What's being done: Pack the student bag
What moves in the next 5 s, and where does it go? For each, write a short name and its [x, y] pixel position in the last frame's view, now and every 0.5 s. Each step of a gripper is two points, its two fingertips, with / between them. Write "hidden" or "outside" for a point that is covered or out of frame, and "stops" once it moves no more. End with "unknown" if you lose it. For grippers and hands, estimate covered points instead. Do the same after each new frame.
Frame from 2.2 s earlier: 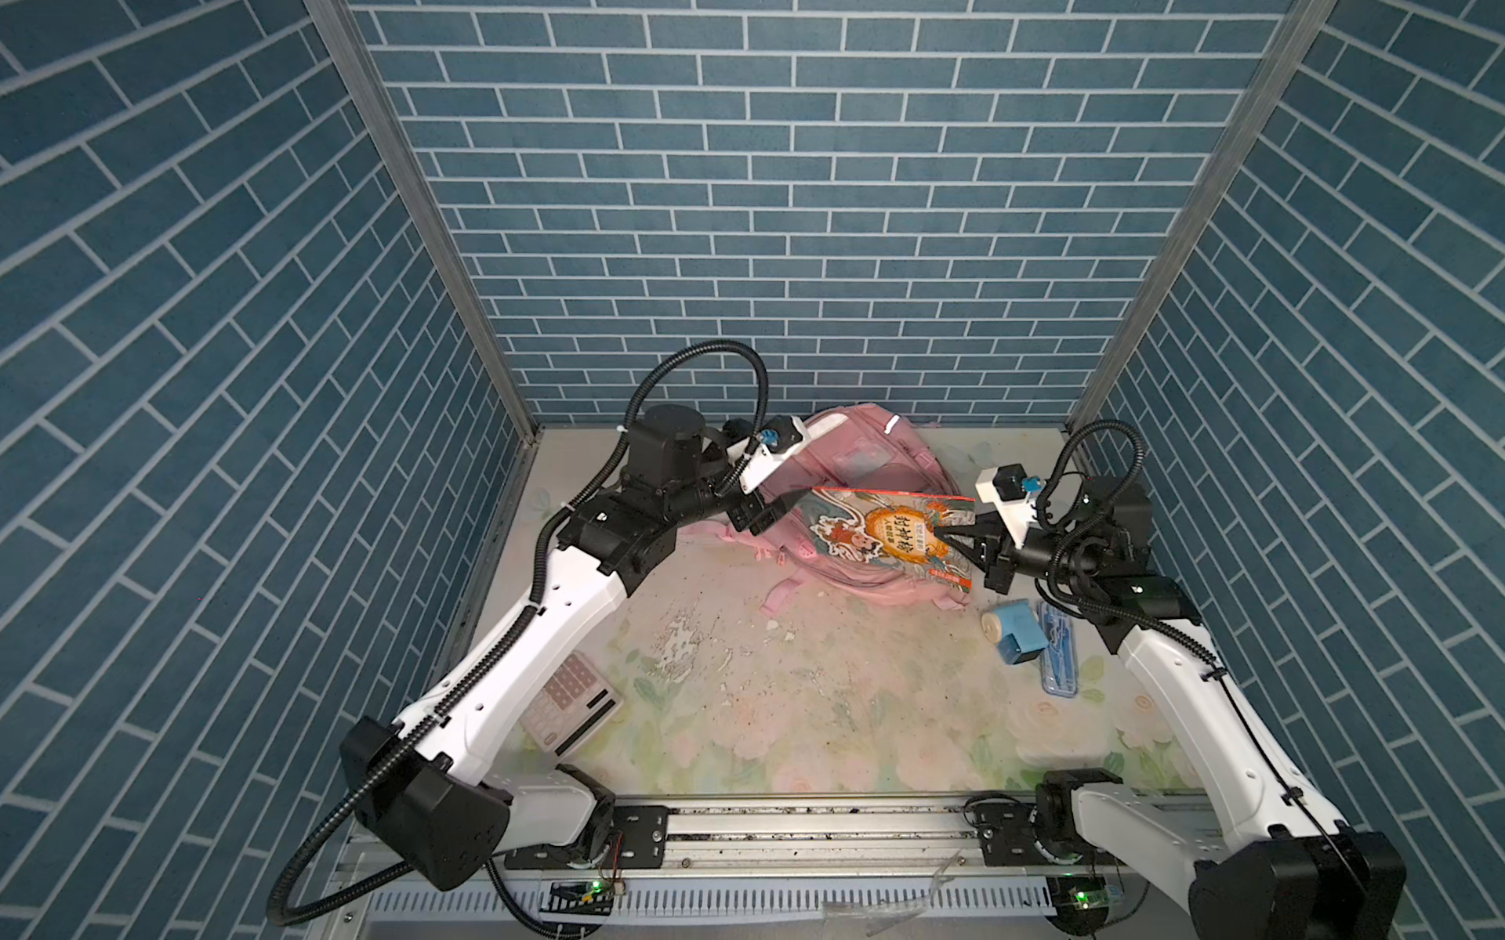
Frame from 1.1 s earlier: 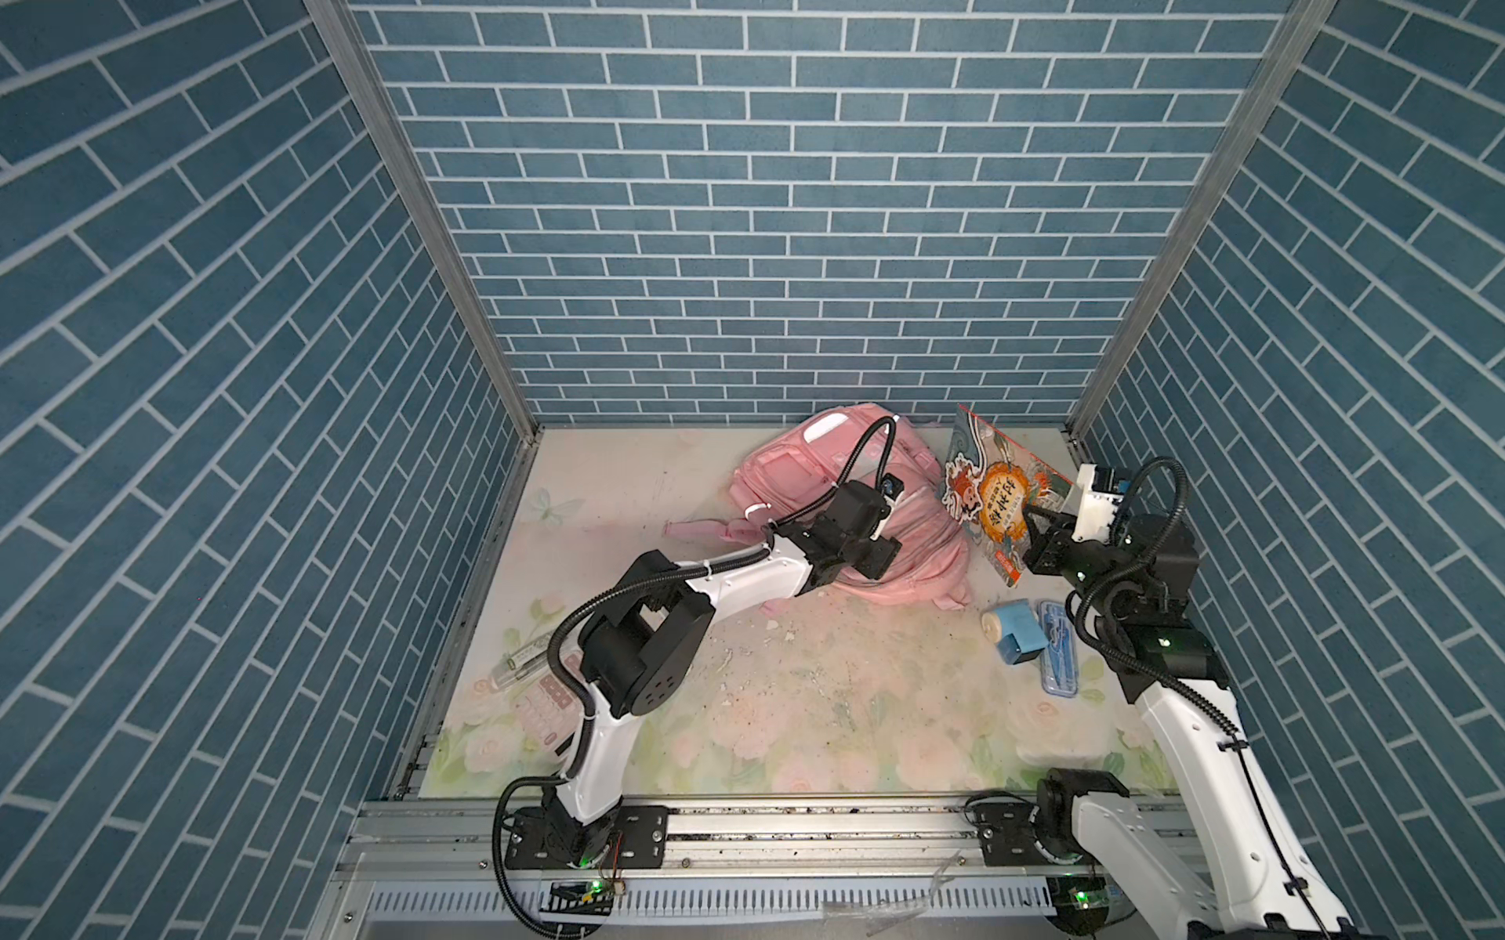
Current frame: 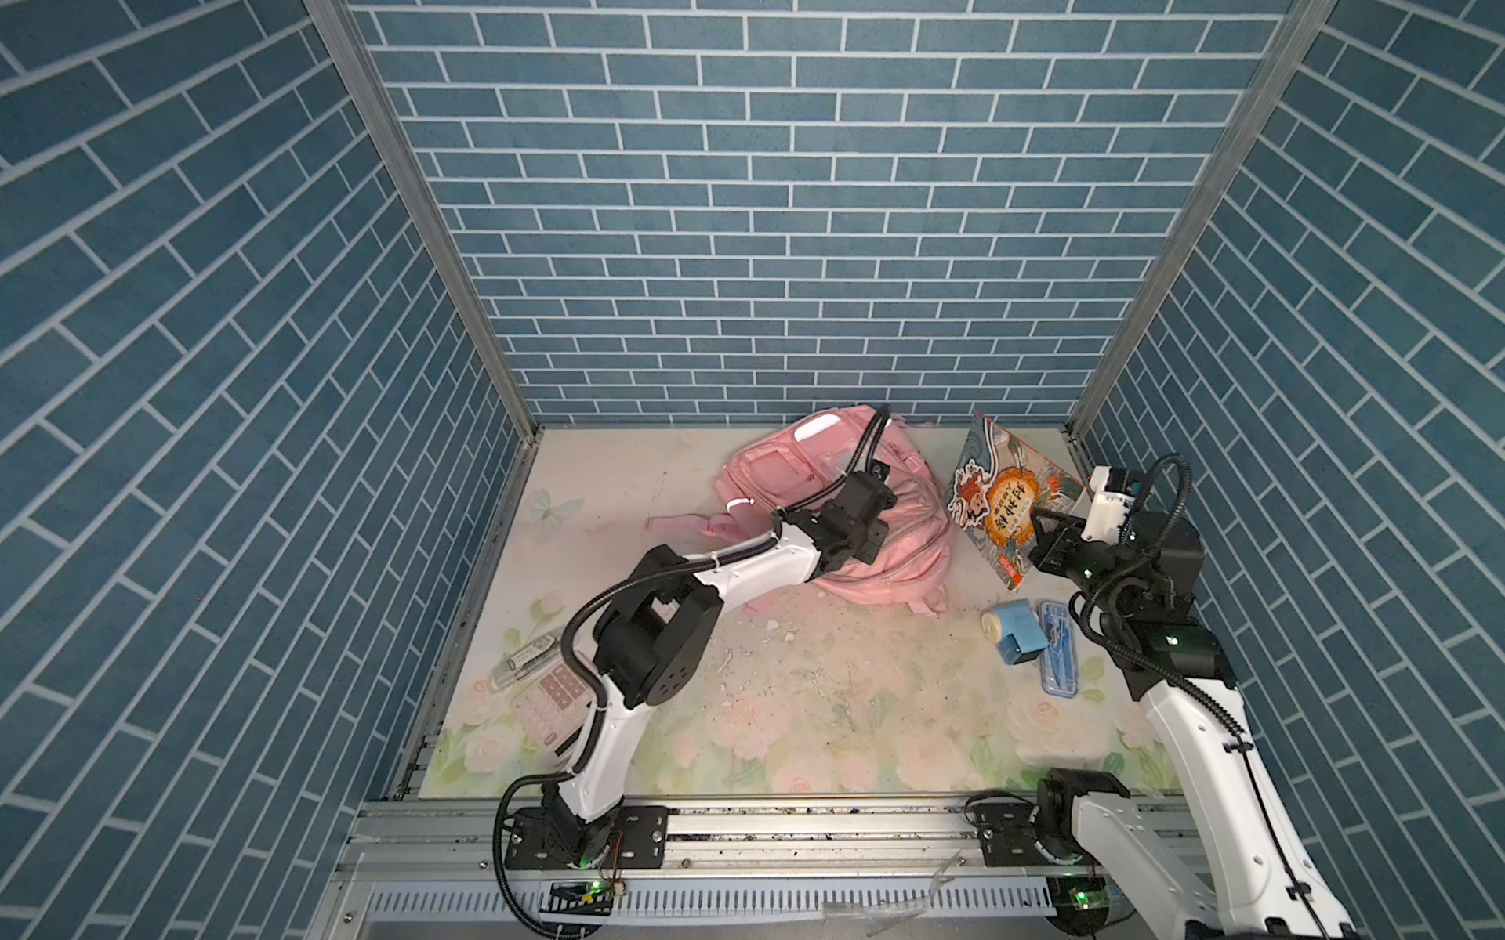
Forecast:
pink backpack: [839, 508] [837, 517] [824, 521] [830, 531] [831, 535] [828, 537] [809, 544] [794, 544] [799, 540] [796, 537] [784, 527]
colorful book with orange emblem: [1011, 498] [999, 524] [947, 546] [894, 548] [857, 552] [828, 559] [811, 578] [799, 585] hidden hidden hidden
robot's left gripper: [861, 521]/[864, 522] [829, 469]/[832, 469] [816, 457]/[818, 458] [820, 477]/[822, 477] [820, 479]/[822, 479] [812, 477]/[814, 477] [769, 501]/[772, 500] [825, 514]/[831, 513] [795, 522]/[822, 539] [738, 601]/[751, 631] [724, 602]/[738, 633]
robot's right gripper: [1036, 512]/[1038, 513] [1028, 539]/[1029, 540] [980, 557]/[980, 558] [921, 552]/[921, 553] [867, 530]/[867, 531] [848, 520]/[861, 548] [882, 529]/[909, 548] [935, 523]/[966, 537] [916, 584]/[942, 599] [890, 598]/[909, 611] [883, 567]/[897, 578]

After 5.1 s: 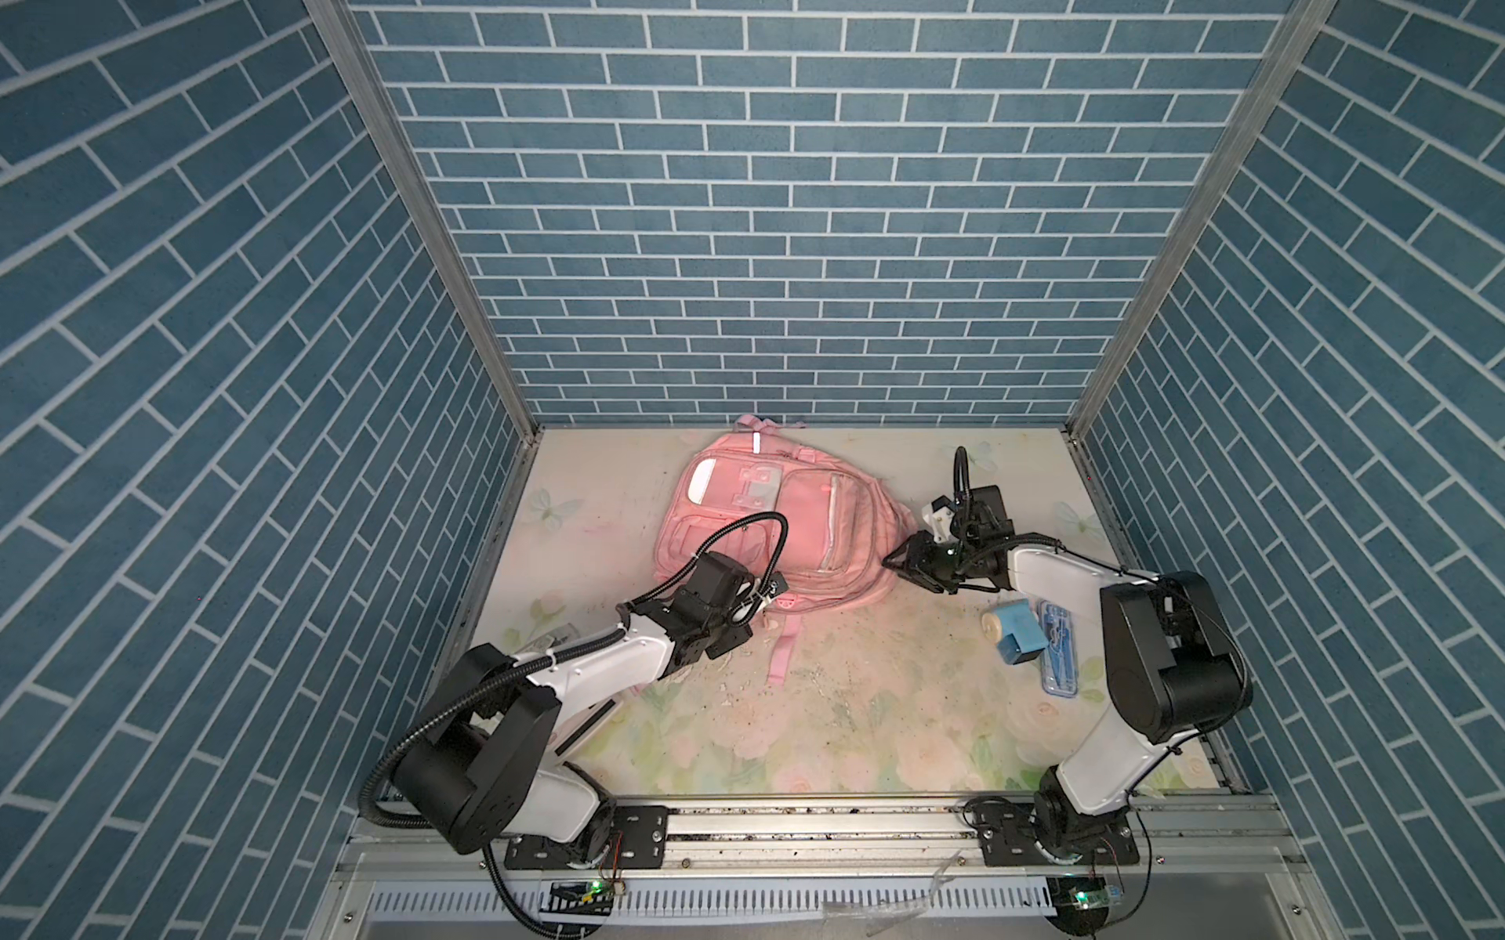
pink backpack: [781, 524] [782, 524] [783, 524] [783, 522] [811, 526] [816, 531] [818, 531] [818, 531] [818, 531] [810, 531] [796, 528]
robot's left gripper: [725, 595]/[740, 624] [726, 581]/[742, 617] [731, 589]/[744, 623] [756, 601]/[757, 603] [796, 605]/[797, 606] [814, 613]/[815, 614] [819, 605]/[821, 606] [819, 605]/[821, 606] [819, 605]/[821, 606] [802, 605]/[804, 607] [766, 596]/[768, 598]
robot's right gripper: [884, 563]/[898, 572] [890, 562]/[907, 570] [888, 584]/[906, 590] [876, 590]/[887, 584] [846, 633]/[857, 616] [837, 625]/[850, 609] [833, 625]/[846, 609] [836, 611]/[844, 602] [839, 606]/[842, 604] [860, 600]/[862, 598] [896, 587]/[898, 586]

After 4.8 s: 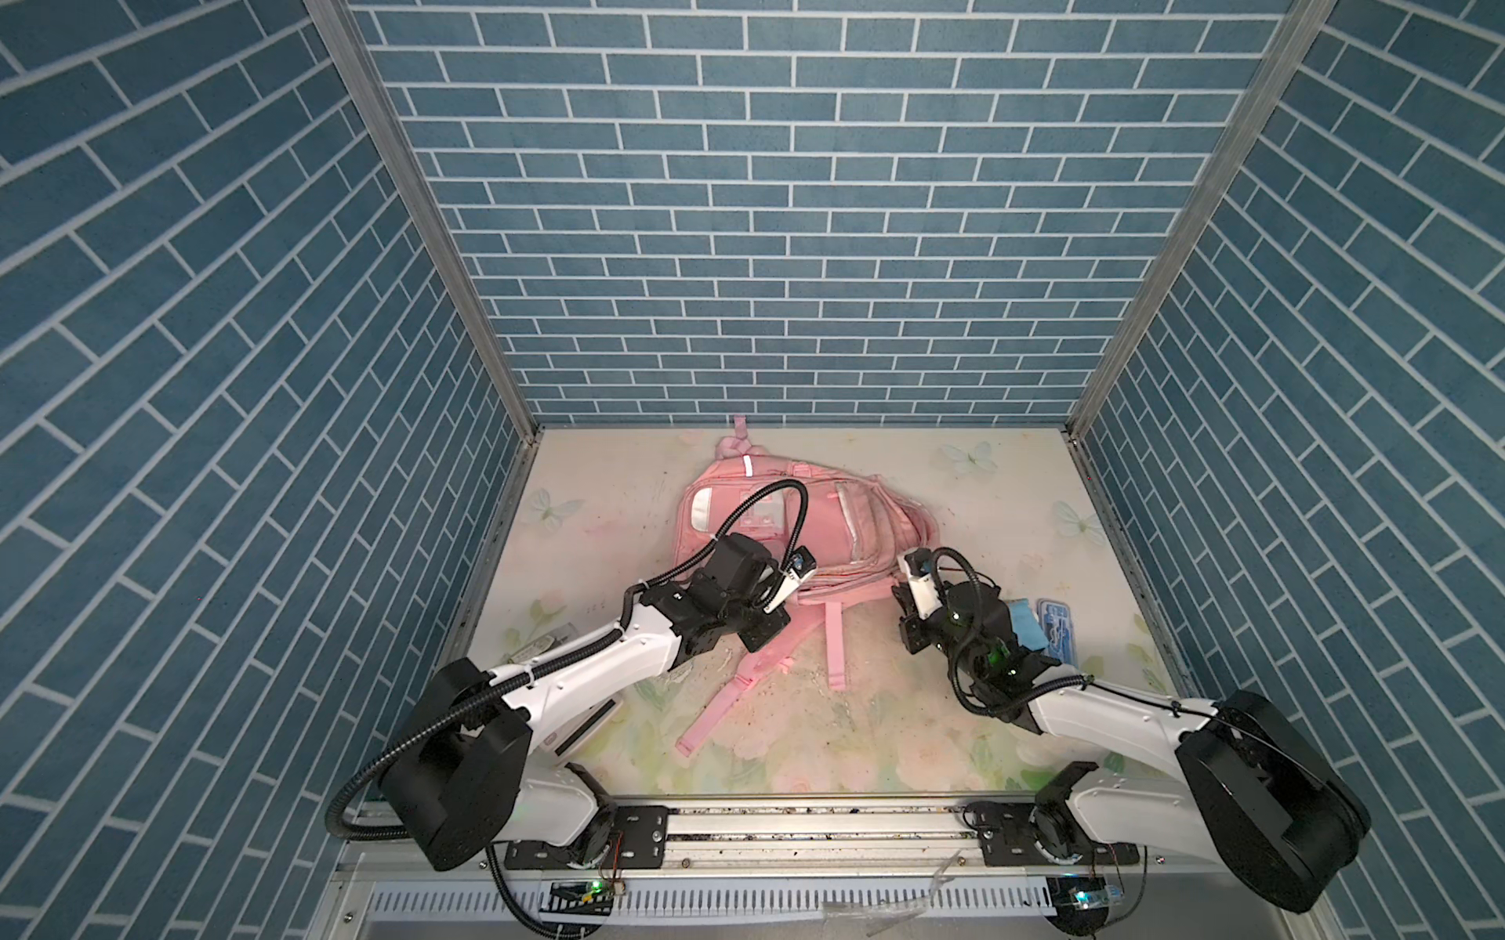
pink backpack: [802, 531] [788, 524] [783, 524] [774, 526] [768, 527] [764, 529] [782, 532] [808, 534] stops
robot's left gripper: [780, 603]/[782, 605] [740, 581]/[742, 582] [731, 586]/[756, 583] [785, 635]/[802, 613] [785, 628]/[791, 617] [772, 606]/[773, 605] [779, 596]/[780, 595] [761, 582]/[781, 589] [802, 607]/[813, 636] [829, 629]/[829, 629] [787, 619]/[787, 621]
robot's right gripper: [895, 589]/[898, 588] [869, 613]/[871, 611] [837, 624]/[839, 623] [832, 631]/[833, 629] [825, 641]/[827, 639] [862, 603]/[864, 601] [878, 612]/[880, 611] [844, 635]/[846, 634] [850, 642]/[851, 640] [859, 636]/[860, 634] [920, 603]/[922, 602]

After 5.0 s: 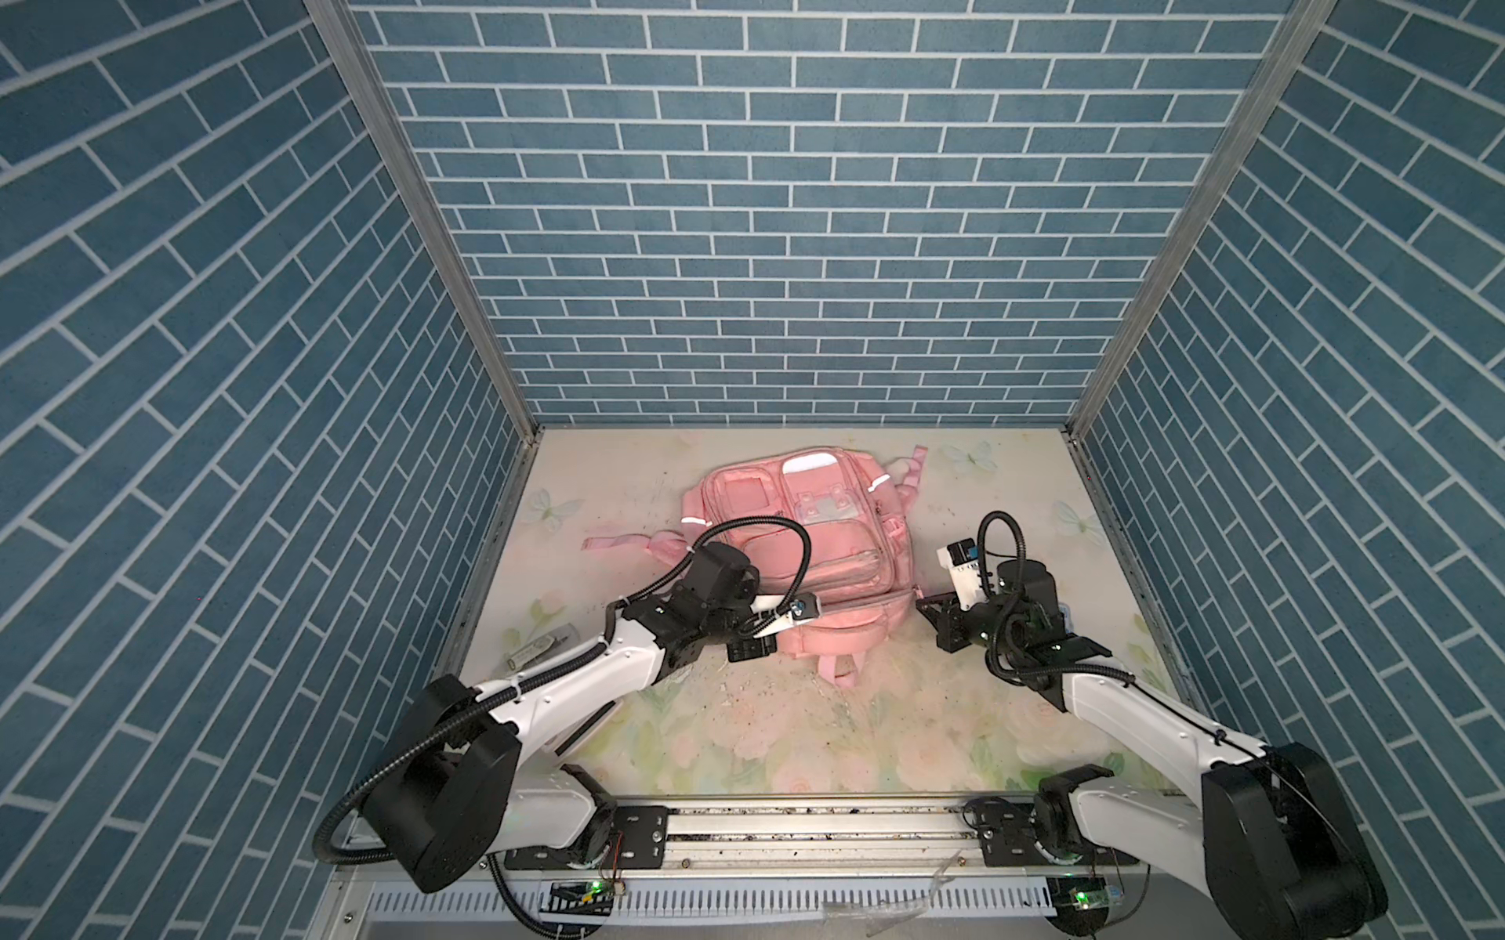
pink backpack: [804, 545] [795, 562] [793, 562] [794, 562] [794, 566] [798, 573] [799, 580] [799, 580] [793, 577] [783, 581] [772, 585]
robot's left gripper: [787, 619]/[787, 621] [751, 593]/[758, 621] [838, 621]/[846, 656] [854, 626]/[854, 628] [830, 627]/[831, 630] [818, 638]/[818, 640] [812, 594]/[826, 631] [824, 614]/[838, 651] [825, 611]/[826, 613] [808, 570]/[810, 573] [781, 566]/[782, 569]
robot's right gripper: [920, 603]/[922, 602] [876, 624]/[877, 622] [876, 630]/[878, 629] [882, 629]/[884, 628] [910, 606]/[911, 606] [910, 600]/[912, 600] [921, 589]/[938, 585] [924, 590]/[943, 586] [920, 594]/[936, 589] [869, 574]/[885, 567] [870, 571]/[886, 558]

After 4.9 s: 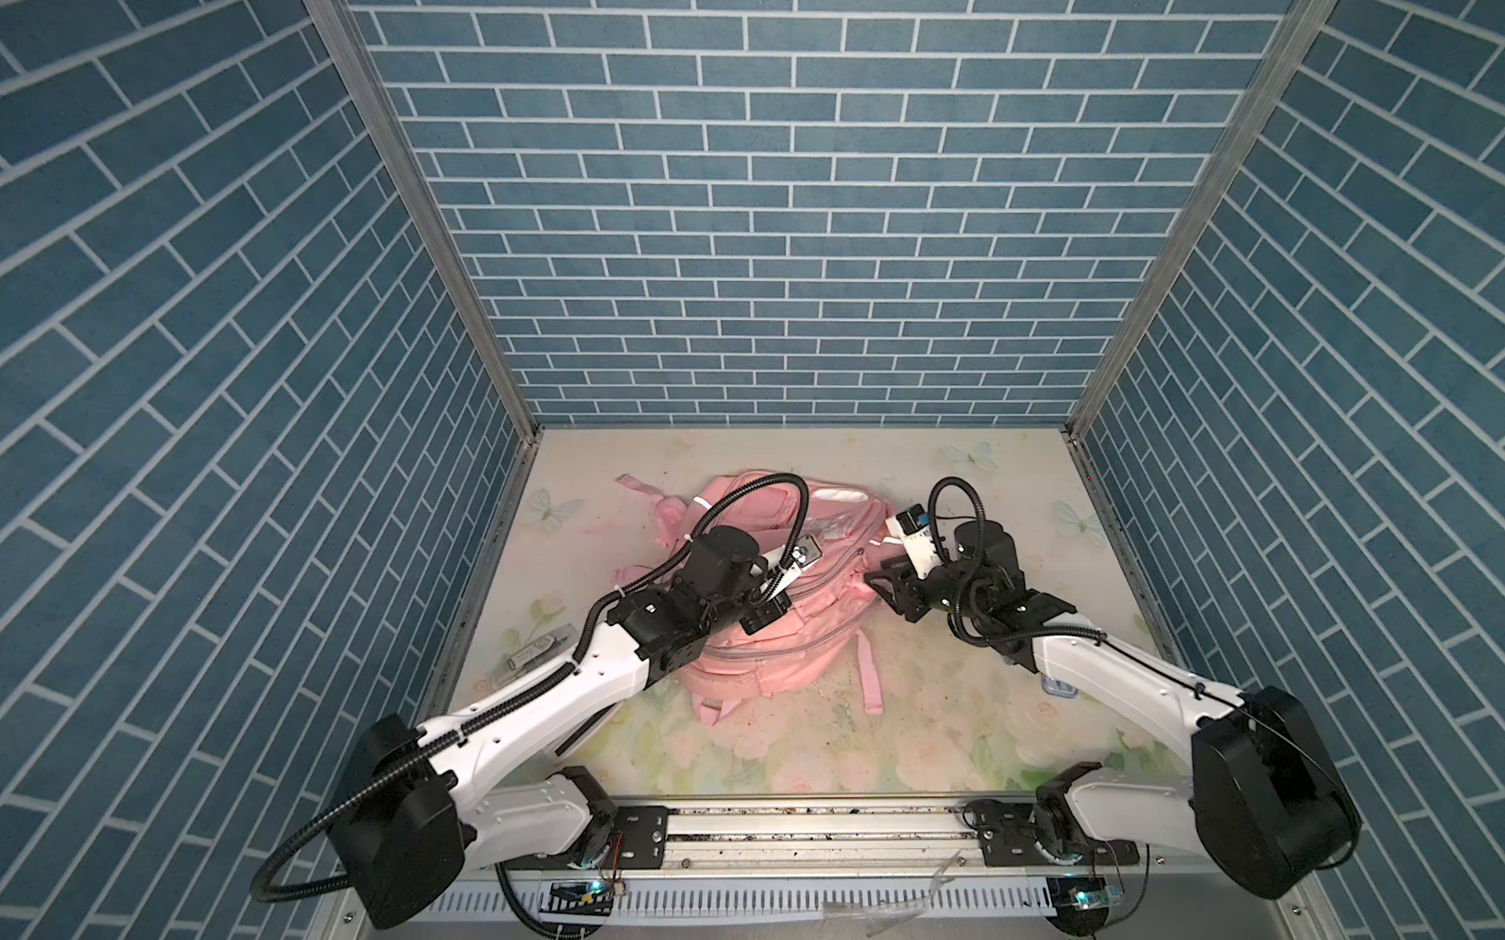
pink backpack: [774, 585] [766, 585] [763, 584] [762, 583] [765, 582] [770, 579] [785, 580] [803, 576] stops
robot's left gripper: [786, 568]/[788, 570] [771, 575]/[772, 577] [769, 571]/[770, 574] [768, 565]/[769, 568] [767, 564]/[768, 566] [778, 559]/[779, 561] [797, 563]/[799, 564] [837, 542]/[839, 543] [811, 524]/[841, 542] [764, 567]/[787, 601] [781, 589]/[781, 589]
robot's right gripper: [867, 576]/[882, 565] [860, 582]/[870, 570] [843, 593]/[849, 582] [842, 580]/[844, 575] [851, 573]/[852, 572] [839, 579]/[840, 577] [856, 555]/[857, 554] [862, 582]/[863, 580] [857, 601]/[858, 599] [864, 599]/[865, 597] [869, 590]/[870, 588]

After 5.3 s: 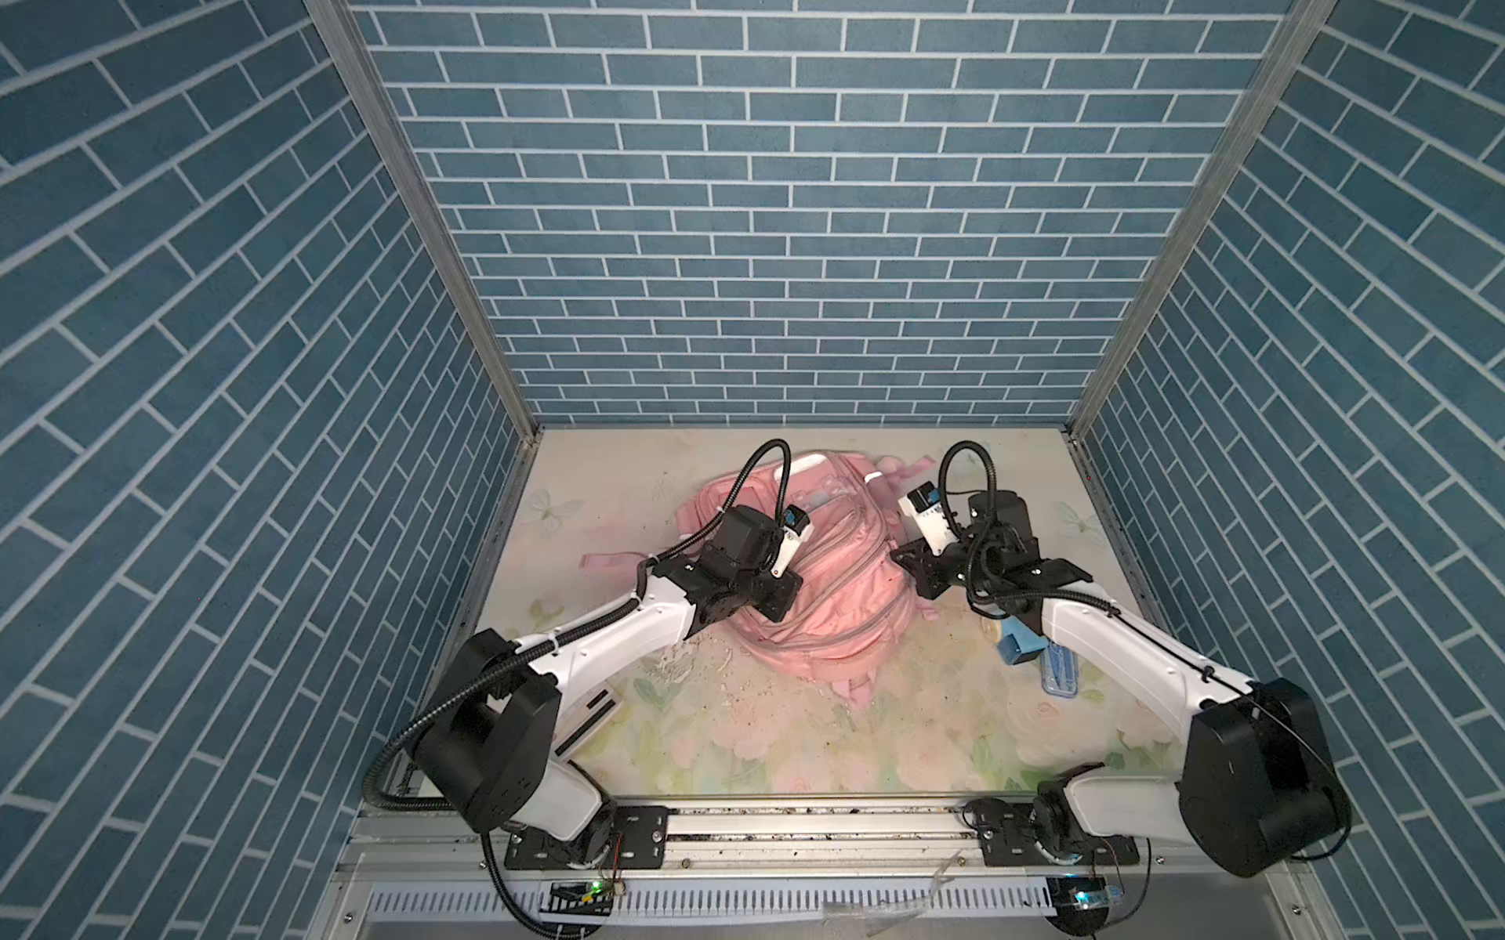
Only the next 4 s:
pink backpack: [807, 564] [809, 561] [809, 559] [816, 555] [816, 540] [821, 527] [823, 524] [833, 518] [851, 505]
robot's left gripper: [796, 582]/[798, 583] [808, 570]/[810, 571] [810, 566]/[813, 566] [842, 551]/[844, 550] [839, 525]/[840, 524] [838, 496]/[840, 495] [835, 493]/[837, 491] [853, 471]/[853, 470] [867, 444]/[868, 442]
robot's right gripper: [894, 553]/[896, 552] [882, 572]/[884, 570] [875, 566]/[877, 564] [895, 547]/[896, 546] [872, 577]/[873, 576] [856, 580]/[858, 578] [873, 568]/[875, 566] [888, 551]/[890, 549] [870, 553]/[872, 551]

